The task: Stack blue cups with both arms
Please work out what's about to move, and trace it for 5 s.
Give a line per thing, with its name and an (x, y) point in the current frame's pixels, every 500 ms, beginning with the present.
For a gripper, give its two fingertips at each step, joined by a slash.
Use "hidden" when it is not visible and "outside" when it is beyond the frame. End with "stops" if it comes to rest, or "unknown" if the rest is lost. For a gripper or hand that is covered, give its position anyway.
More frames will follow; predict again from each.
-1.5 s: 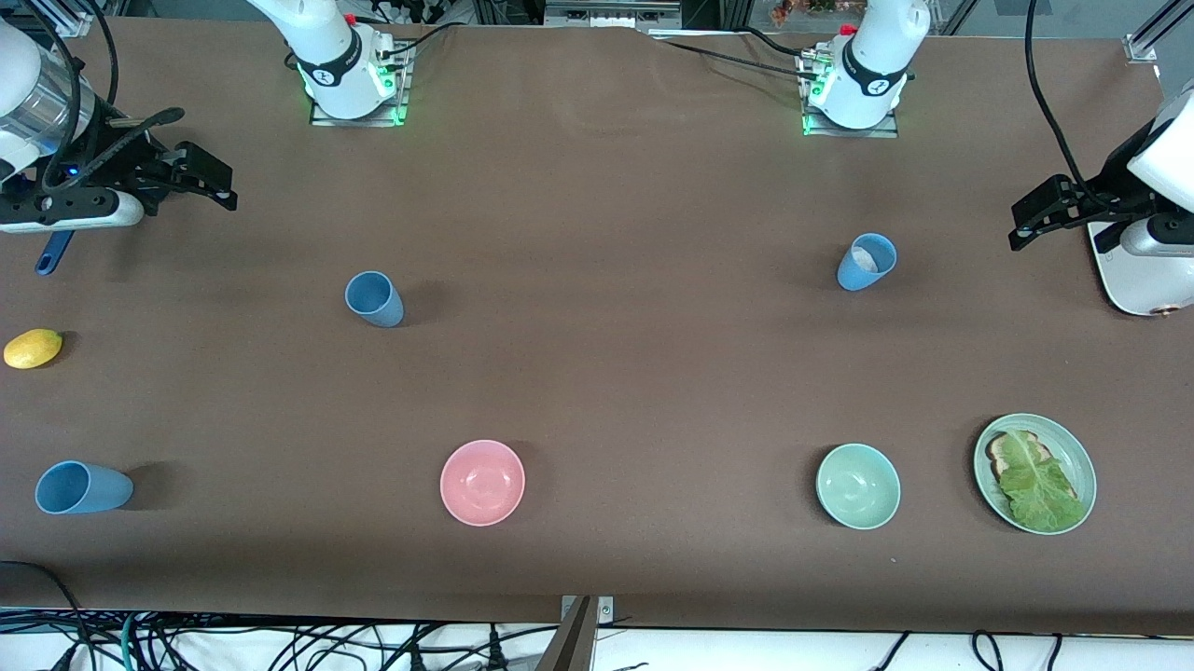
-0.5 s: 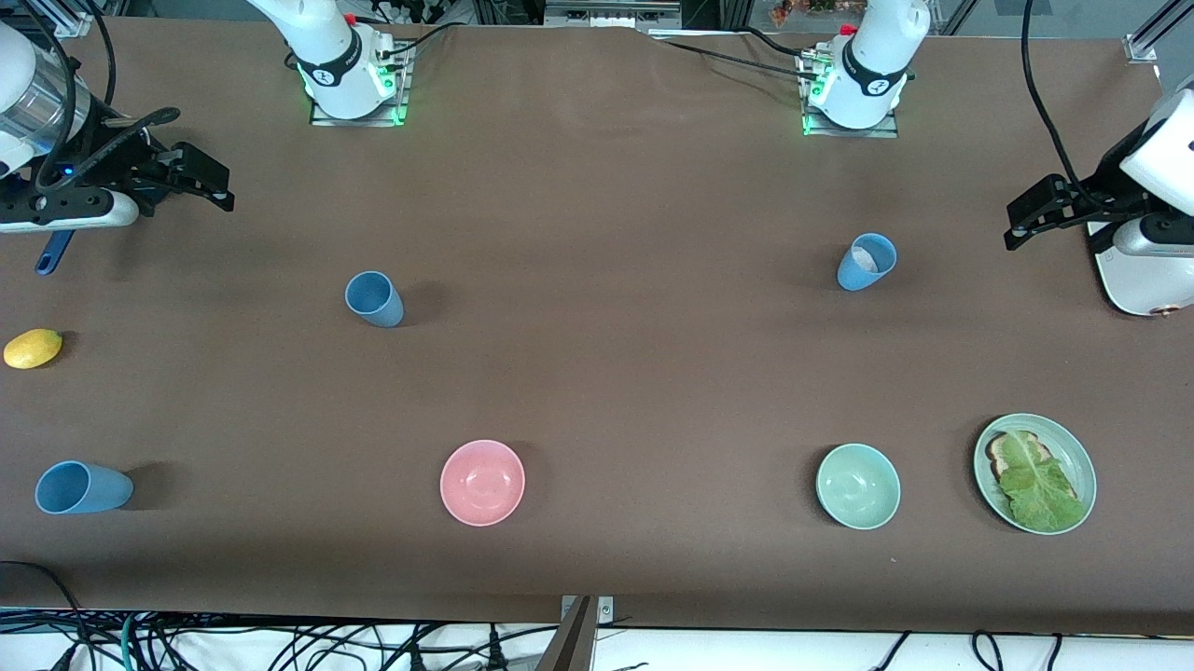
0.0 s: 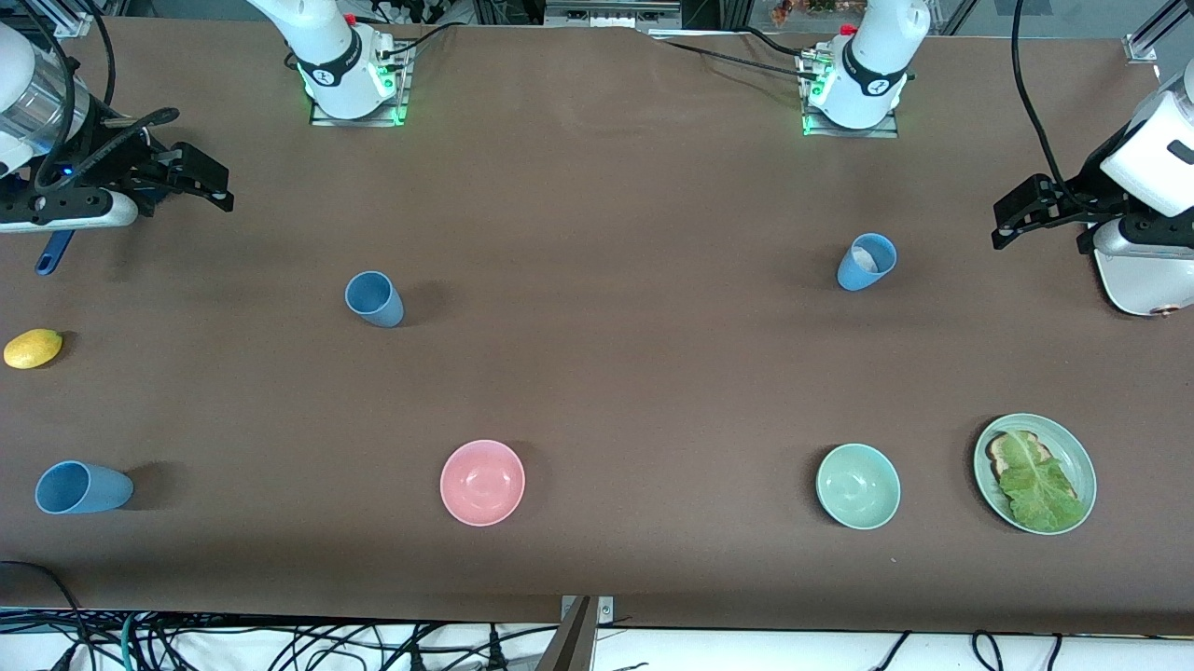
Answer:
robot's left gripper: (997, 241)/(1075, 246) (1000, 242)/(1078, 246) (998, 244)/(1076, 248) (999, 244)/(1077, 248) (999, 244)/(1078, 249) (1000, 245)/(1078, 249) (994, 269)/(1070, 272) (981, 325)/(1052, 325) (945, 344)/(1009, 344) (923, 335)/(981, 335) (905, 296)/(960, 297)
robot's right gripper: (156, 210)/(227, 205) (155, 210)/(227, 206) (155, 210)/(227, 205) (155, 210)/(227, 205) (155, 210)/(227, 206) (151, 210)/(222, 206) (166, 220)/(235, 217) (213, 236)/(275, 233) (254, 251)/(307, 248) (293, 268)/(328, 265) (313, 287)/(344, 284)

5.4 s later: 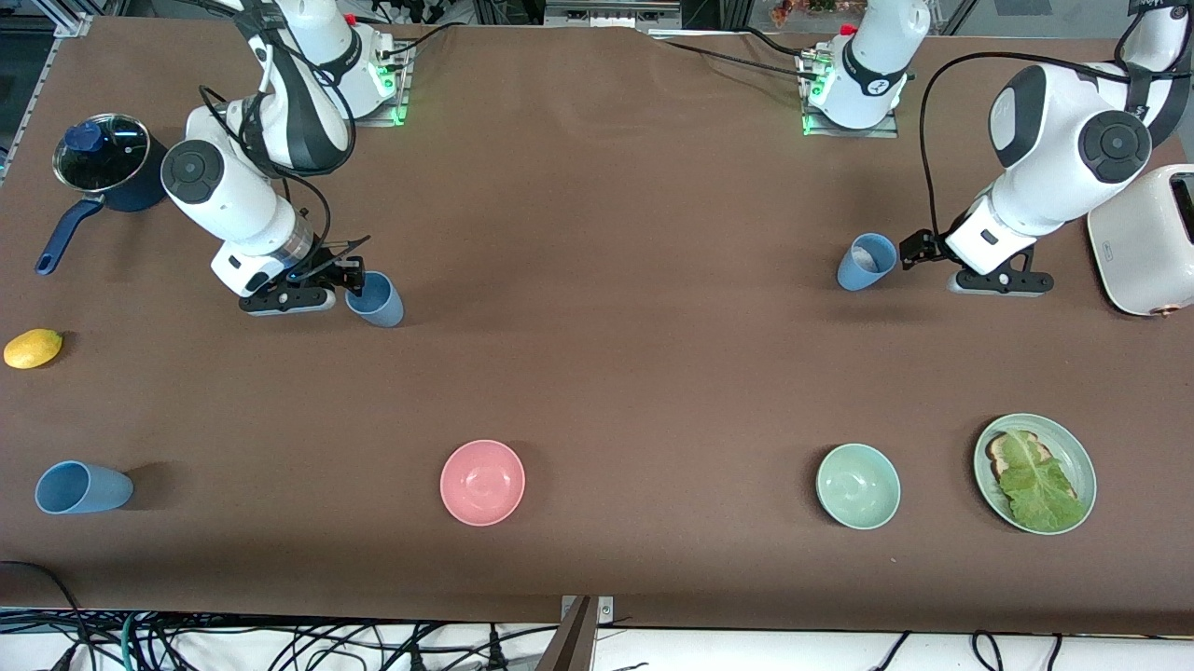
blue cup: (866, 261) (866, 261) (866, 261) (866, 261) (866, 261) (866, 261) (867, 262) (869, 265) (872, 270) (856, 279) (800, 282)
robot's left gripper: (905, 264)/(960, 267) (888, 248)/(940, 251) (879, 242)/(930, 245) (872, 254)/(921, 258) (869, 260)/(918, 263) (865, 265)/(912, 268) (873, 270)/(896, 272) (883, 272)/(886, 272) (884, 272)/(886, 273) (884, 282)/(887, 282) (823, 284)/(826, 284)

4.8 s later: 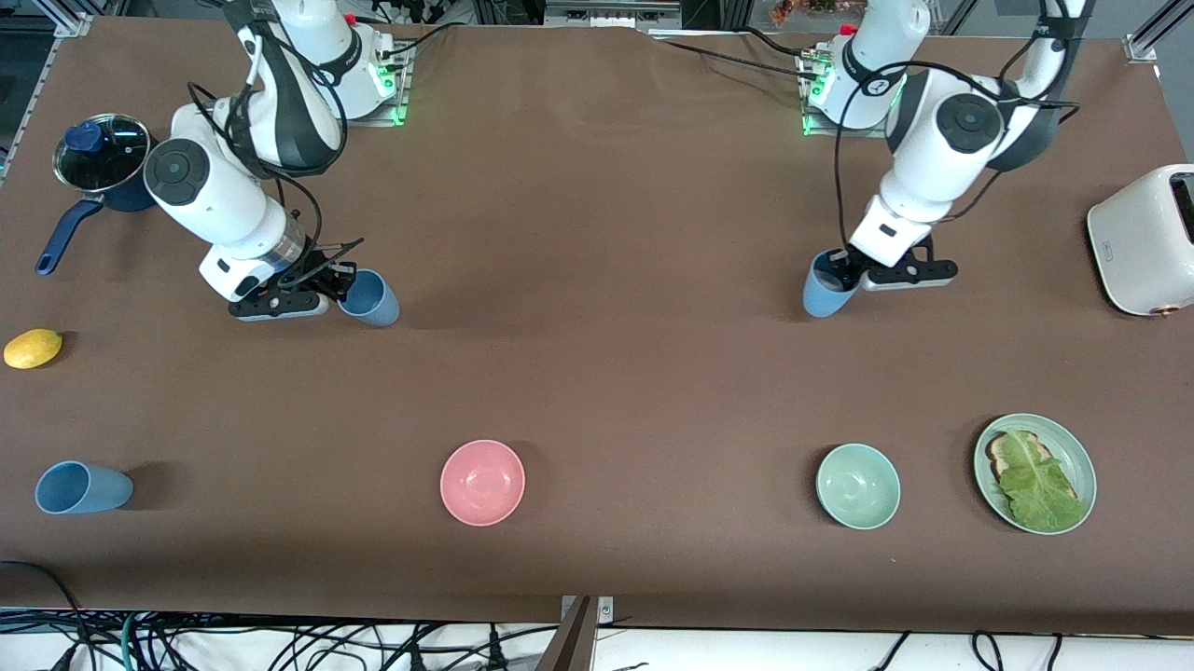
blue cup: (369, 298) (350, 295) (340, 296) (331, 298) (337, 300) (356, 300) (414, 290) (469, 281) (503, 279) (537, 278) (567, 280)
blue cup: (830, 283) (755, 280) (704, 289) (655, 300) (642, 311) (631, 317) stops
robot's left gripper: (847, 286)/(850, 286) (773, 279)/(776, 279) (716, 288)/(719, 287) (668, 294)/(671, 293) (654, 307)/(657, 306) (646, 309)/(649, 308) (640, 322)/(661, 312) (640, 331)/(683, 309) (642, 321)/(685, 298) (681, 326)/(729, 304) (798, 315)/(858, 301)
robot's right gripper: (338, 298)/(340, 298) (316, 295)/(319, 295) (305, 298)/(307, 298) (294, 300)/(296, 300) (300, 306)/(302, 306) (319, 301)/(322, 301) (392, 281)/(394, 281) (436, 278)/(439, 278) (489, 275)/(491, 276) (503, 272)/(506, 272) (539, 270)/(541, 270)

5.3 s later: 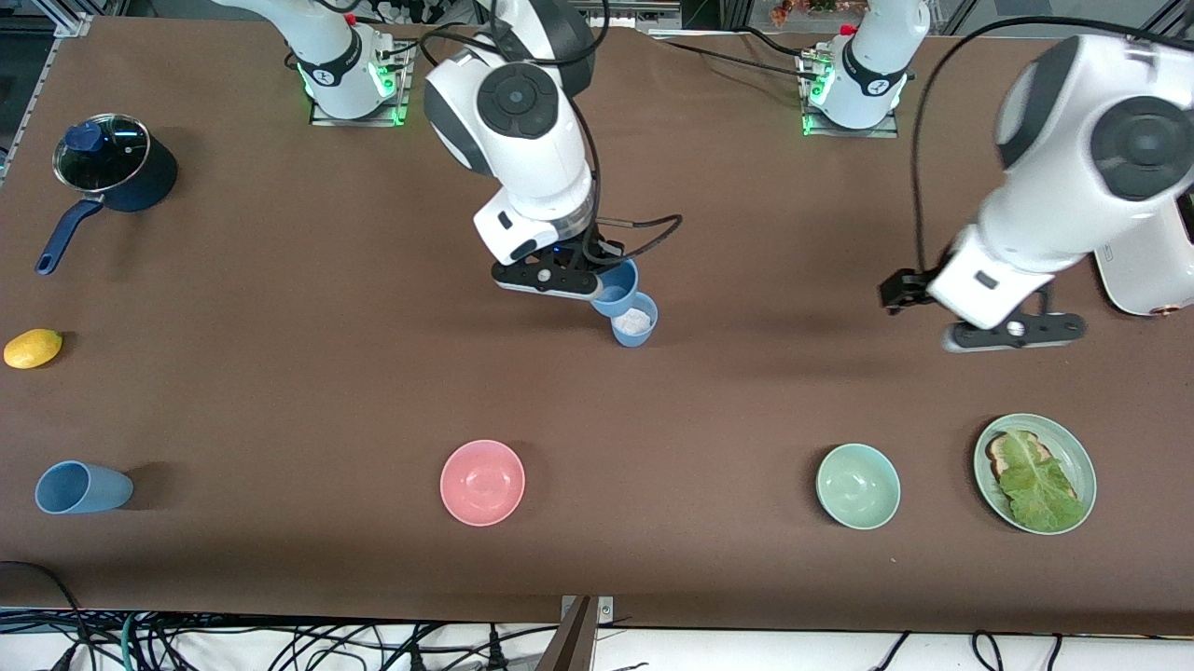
blue cup: (614, 285) (637, 283) (637, 292) (636, 301) stops
robot's left gripper: (889, 306)/(958, 300) (999, 293)/(1071, 300) (1047, 264)/(1122, 277) (1032, 248)/(1104, 265) (1041, 231)/(1116, 250) (1045, 228)/(1120, 248) (1047, 230)/(1122, 248) (1048, 227)/(1124, 245) (1047, 226)/(1123, 245) (1043, 218)/(1121, 236) (1018, 214)/(1096, 230)
robot's right gripper: (580, 278)/(583, 279) (609, 276)/(611, 276) (604, 282)/(606, 282) (609, 291)/(611, 292) (608, 297)/(610, 297) (600, 298)/(616, 301) (544, 295)/(602, 306) (344, 256)/(415, 262) (177, 226)/(249, 234) (141, 213)/(212, 220) (139, 214)/(211, 219)

